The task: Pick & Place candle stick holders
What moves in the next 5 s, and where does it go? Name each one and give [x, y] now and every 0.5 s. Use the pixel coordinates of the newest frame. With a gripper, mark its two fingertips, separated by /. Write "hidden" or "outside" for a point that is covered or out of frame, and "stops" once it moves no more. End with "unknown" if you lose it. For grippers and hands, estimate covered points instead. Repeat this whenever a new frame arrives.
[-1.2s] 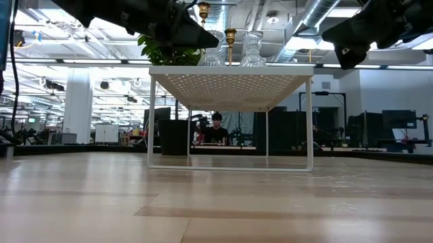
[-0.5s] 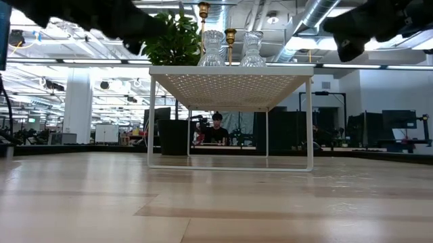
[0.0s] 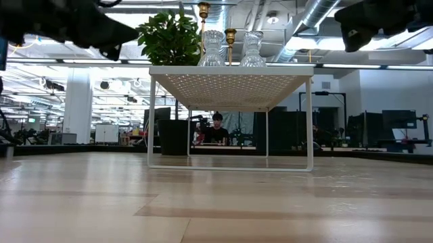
left gripper: [138, 35]/[139, 32] [127, 47]/[127, 44] [118, 64]/[119, 60] [117, 66]/[117, 64] [118, 68]/[118, 65] [118, 68]/[118, 65] [116, 75]/[116, 72] [113, 87]/[113, 84] [113, 86]/[114, 83] [113, 82]/[114, 78] [114, 78]/[114, 74]
right gripper: [335, 18]/[335, 14] [336, 18]/[336, 15] [345, 20]/[345, 17] [353, 23]/[353, 20] [362, 24]/[362, 21] [370, 33]/[370, 29] [368, 43]/[369, 40] stops

